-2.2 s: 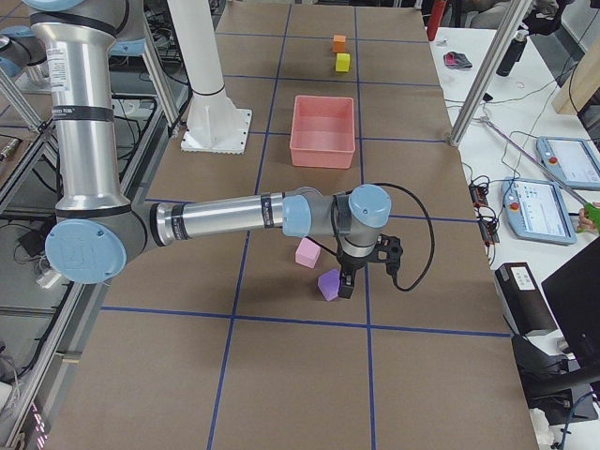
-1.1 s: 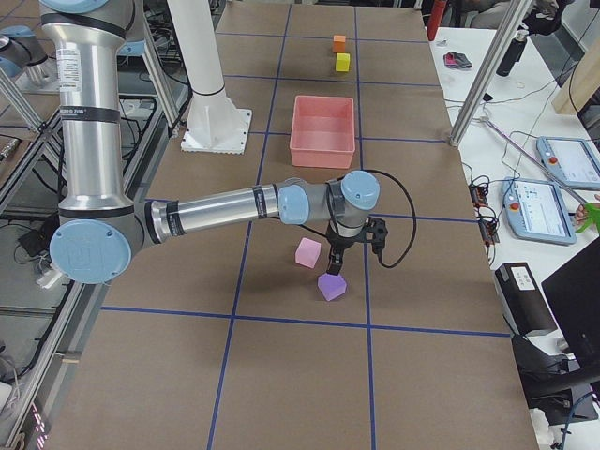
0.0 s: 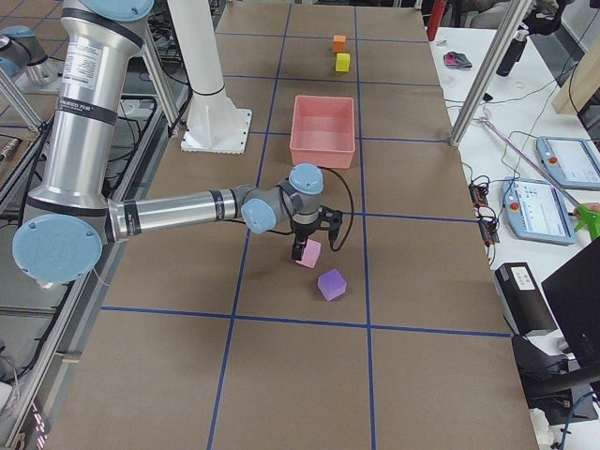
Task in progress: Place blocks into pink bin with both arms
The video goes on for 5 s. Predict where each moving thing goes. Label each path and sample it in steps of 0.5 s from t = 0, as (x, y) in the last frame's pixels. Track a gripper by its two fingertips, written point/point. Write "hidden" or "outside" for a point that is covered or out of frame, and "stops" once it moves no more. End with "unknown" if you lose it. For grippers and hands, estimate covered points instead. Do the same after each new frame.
pink block: (307, 252) (307, 252) (307, 252) (307, 252) (310, 247) (326, 211) (331, 183) (325, 162) (320, 141) (315, 134) (312, 140)
robot's left gripper: outside outside outside outside outside (337, 6)/(336, 14) (337, 25)/(336, 32) (342, 37)/(340, 44) (342, 46)/(341, 55) (341, 53)/(340, 62) (341, 58)/(340, 64)
robot's right gripper: (306, 234)/(299, 258) (306, 236)/(298, 259) (305, 236)/(297, 258) (306, 239)/(298, 260) (305, 244)/(299, 263) (315, 217)/(309, 231) (341, 149)/(335, 162) (331, 120)/(326, 130) (319, 122)/(313, 131) (314, 123)/(307, 135) (324, 118)/(315, 134)

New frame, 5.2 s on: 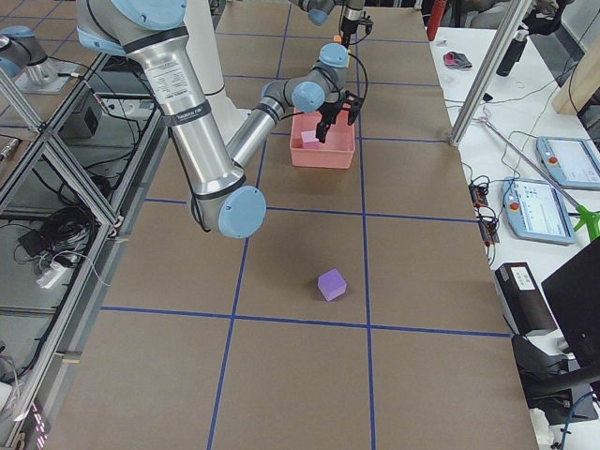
purple block: (332, 285) (332, 285) (332, 285) (332, 285) (332, 285) (332, 285) (332, 285) (332, 285) (332, 285) (335, 272) (342, 247)
yellow block: (342, 62) (345, 57) (335, 76) (324, 97) (314, 115) (311, 118) (307, 120) stops
robot's left gripper: (341, 54)/(340, 59) (343, 50)/(345, 55) (316, 85)/(318, 92) (312, 104)/(313, 112) (311, 109)/(312, 117) (310, 110)/(311, 118) (308, 109)/(310, 119) (308, 109)/(310, 119) (309, 108)/(310, 119) (309, 107)/(311, 119) (316, 90)/(318, 101)
robot's right gripper: (331, 124)/(322, 142) (351, 173)/(346, 194) (354, 225)/(354, 250) (348, 248)/(351, 274) (328, 261)/(337, 285) (322, 267)/(336, 289) (326, 268)/(341, 291) (326, 270)/(341, 292) (324, 273)/(338, 295) (323, 272)/(335, 291) (329, 254)/(338, 269)

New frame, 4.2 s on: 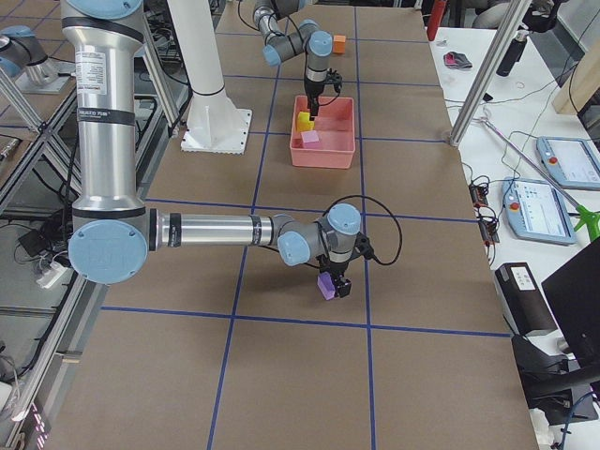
purple block: (332, 285) (338, 260) (344, 230) (345, 153) (330, 121) (328, 121) (327, 124) stops
robot's left gripper: (309, 108)/(310, 119) (311, 104)/(313, 116) (318, 73)/(320, 83) (326, 48)/(325, 58) (334, 29)/(331, 40) (339, 18)/(334, 28) (337, 21)/(333, 31) (339, 27)/(336, 37) (340, 29)/(338, 39) (339, 33)/(337, 41) (340, 35)/(339, 43)
robot's right gripper: (323, 272)/(337, 294) (323, 270)/(333, 285) (340, 222)/(346, 238) (341, 147)/(342, 160) (328, 112)/(327, 125) (326, 113)/(325, 125) (326, 118)/(324, 128) (326, 118)/(324, 130) (326, 114)/(324, 130) (329, 112)/(327, 128) (340, 122)/(337, 141)

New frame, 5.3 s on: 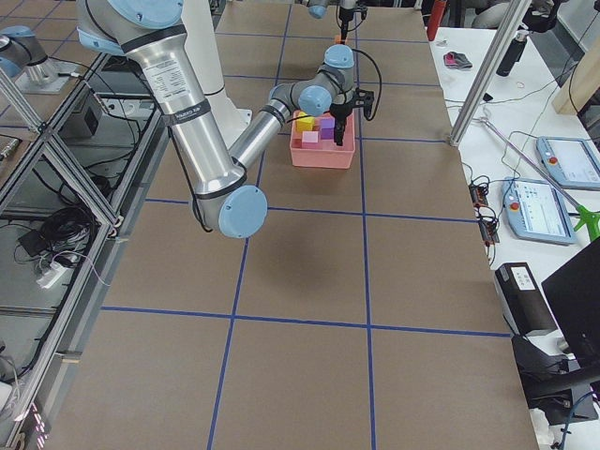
orange block: (340, 44) (351, 49) (356, 63) hidden hidden hidden hidden hidden (337, 116) stops
robot's left gripper: (342, 38)/(341, 44) (350, 44)/(352, 47) (356, 59)/(361, 61) (342, 86)/(348, 91) (330, 101)/(335, 106) (331, 102)/(335, 108) (333, 102)/(338, 109) (336, 95)/(343, 104) (338, 74)/(344, 81) (332, 37)/(333, 45) (338, 4)/(333, 14)
robot's right gripper: (343, 126)/(339, 145) (346, 146)/(344, 165) (347, 168)/(347, 189) (347, 173)/(347, 193) (347, 174)/(347, 194) (347, 174)/(347, 194) (347, 173)/(348, 193) (347, 173)/(347, 193) (349, 174)/(348, 195) (347, 195)/(347, 220) (339, 215)/(338, 243)

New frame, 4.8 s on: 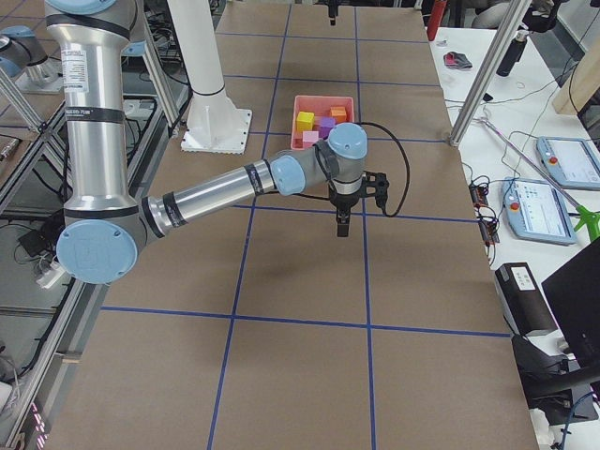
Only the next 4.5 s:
robot's left gripper: (335, 16)/(332, 25) outside/(334, 7) outside/(331, 5) outside/(331, 3) outside stops
robot's right gripper: (342, 208)/(342, 234) (334, 224)/(333, 252) (328, 238)/(326, 267) (325, 254)/(322, 284) (325, 261)/(321, 291) (326, 267)/(321, 297) (335, 266)/(330, 297) stops

